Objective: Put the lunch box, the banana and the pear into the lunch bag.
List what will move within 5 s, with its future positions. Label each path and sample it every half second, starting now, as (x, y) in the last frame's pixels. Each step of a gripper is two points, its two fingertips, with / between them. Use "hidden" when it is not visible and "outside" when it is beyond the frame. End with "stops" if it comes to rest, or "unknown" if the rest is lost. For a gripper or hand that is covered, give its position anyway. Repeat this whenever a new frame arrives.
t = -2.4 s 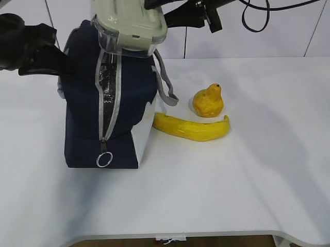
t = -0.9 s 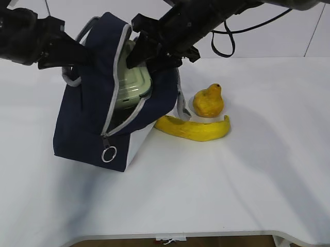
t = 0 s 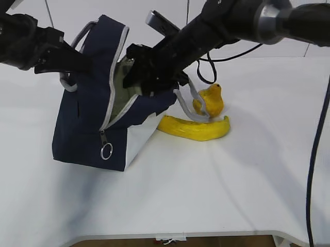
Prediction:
navy lunch bag: (108, 100) (107, 101) (107, 101) (104, 101) (101, 101) (95, 101) (91, 102) stops
green-lidded lunch box: (122, 92) (118, 96) (114, 99) (109, 107) (106, 112) hidden hidden hidden hidden hidden hidden
yellow banana: (190, 129) (190, 129) (190, 129) (190, 129) (190, 129) (190, 129) (190, 129) (190, 129) (190, 129) (191, 131) (202, 111)
robot's left gripper: (90, 68)/(90, 68) (92, 74)/(92, 74) (92, 77)/(92, 76) (88, 78)/(88, 78) (64, 77)/(64, 77) (44, 81)/(45, 81) (45, 83)/(45, 83) stops
robot's right gripper: (127, 84)/(140, 90) (127, 95)/(141, 101) (122, 91)/(140, 99) (119, 68)/(138, 74) (134, 51)/(153, 53) (158, 47)/(177, 44) (176, 87)/(187, 75) (176, 118)/(184, 106) (179, 132)/(187, 120) (183, 139)/(188, 131) (188, 116)/(194, 110)

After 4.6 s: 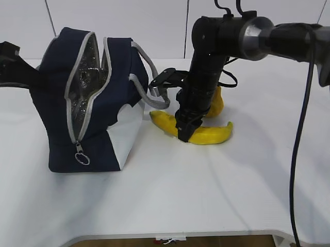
yellow banana: (191, 131) (203, 107) (195, 67) (132, 35) (111, 55) (96, 75) (91, 96) (86, 111) (83, 113) stops
robot's left gripper: (45, 84)/(45, 84) (44, 84)/(45, 84) (44, 83)/(44, 83) (46, 80)/(46, 80) (52, 70)/(52, 70) (53, 64)/(54, 64) (52, 63)/(52, 63) (51, 65)/(52, 65) (49, 70)/(49, 70) stops
robot's right gripper: (183, 138)/(187, 130) (188, 111)/(195, 105) (175, 49)/(186, 49) outside/(121, 10) (83, 25)/(94, 34) (86, 53)/(97, 62) (82, 67)/(104, 80) (107, 24)/(132, 31) (149, 37)/(174, 35) (196, 57)/(221, 52) (203, 71)/(226, 72)

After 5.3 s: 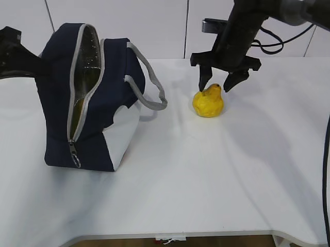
navy lunch bag: (90, 98) (90, 98) (90, 98) (90, 98) (92, 98) (96, 97) (95, 97) (95, 97) (95, 97) (123, 99) (153, 102)
yellow banana: (81, 114) (81, 114) (81, 114) (82, 114) (85, 113) (89, 113) (89, 113) (89, 113) (89, 113) hidden hidden
yellow pear: (208, 102) (207, 102) (195, 91) (162, 40) (100, 26) (104, 71) (99, 91) (99, 96) (101, 93) (129, 94) (158, 96)
robot's left gripper: (49, 71)/(50, 71) (49, 72)/(50, 71) (50, 72)/(50, 72) (49, 71)/(50, 71) (53, 67)/(54, 67) (56, 68)/(56, 68) (56, 68)/(56, 67) (55, 67)/(56, 67) (56, 67)/(56, 67) (86, 69)/(86, 69) (141, 83)/(141, 83)
robot's right gripper: (202, 87)/(225, 88) (204, 91)/(220, 93) (193, 77)/(204, 80) (167, 16)/(178, 24) (110, 7)/(122, 17) (108, 56)/(122, 62) (105, 24)/(127, 33) (129, 45)/(151, 50) (135, 67)/(142, 69) (153, 59)/(154, 59) (192, 51)/(192, 51)

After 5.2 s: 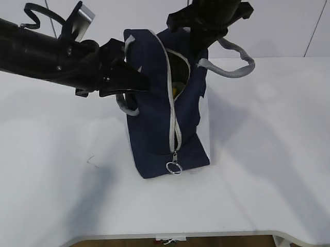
robot's left gripper: (149, 87)/(149, 86) (138, 90)/(147, 82) (102, 110)/(109, 104) (44, 165)/(58, 166) (38, 157)/(50, 159) (33, 152)/(45, 153) (43, 150)/(54, 150) stops
robot's right gripper: (194, 50)/(195, 50) (169, 45)/(190, 44) (183, 10)/(209, 11) (207, 8)/(235, 11) (231, 61)/(258, 57) (263, 86)/(290, 76) (255, 103)/(281, 92) (227, 141)/(248, 128) (198, 179)/(215, 164) (185, 186)/(200, 172) (179, 187)/(195, 175)

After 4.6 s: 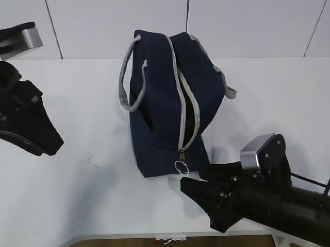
navy lunch bag: (173, 104) (173, 104) (173, 104) (173, 104) (173, 104) (173, 104) (174, 104) (174, 103) (173, 101) (169, 98) (164, 93)
robot's left gripper: (45, 150)/(56, 150) (45, 150)/(56, 150) (45, 150)/(56, 150) (45, 150)/(56, 150) (45, 150)/(56, 149) (46, 149)/(57, 149) (47, 149)/(57, 149) (47, 149)/(57, 149) (48, 149)/(58, 149) (48, 148)/(58, 148) (72, 111)/(81, 111)
robot's right gripper: (184, 186)/(199, 172) (179, 186)/(194, 173) (175, 177)/(191, 166) (178, 176)/(188, 169) (181, 174)/(186, 170) (183, 172)/(184, 172) (188, 174)/(188, 173) (194, 153)/(195, 152) (197, 123)/(198, 122) (184, 52)/(185, 52) (164, 24)/(165, 24)

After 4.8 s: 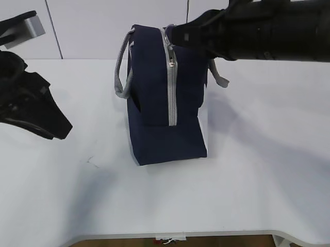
navy lunch bag: (167, 94) (162, 92) (159, 94) (156, 97) (149, 105) (138, 112) (132, 118) (132, 118) (130, 119) (129, 119) (123, 119)
robot's left gripper: (57, 133)/(66, 133) (93, 101)/(103, 101) (122, 83)/(138, 81) (131, 95)/(131, 95) (116, 118)/(116, 118) (102, 120)/(102, 120) (91, 131)/(91, 131) (91, 116)/(102, 123) (95, 47)/(116, 48) (106, 66)/(124, 68) (113, 65)/(114, 65)
robot's right gripper: (172, 34)/(173, 34) (162, 26)/(163, 26) (156, 32)/(157, 32) (157, 32)/(158, 32) (158, 24)/(159, 24) (152, 15)/(152, 15) (150, 29)/(151, 29) (143, 30)/(144, 30) stops

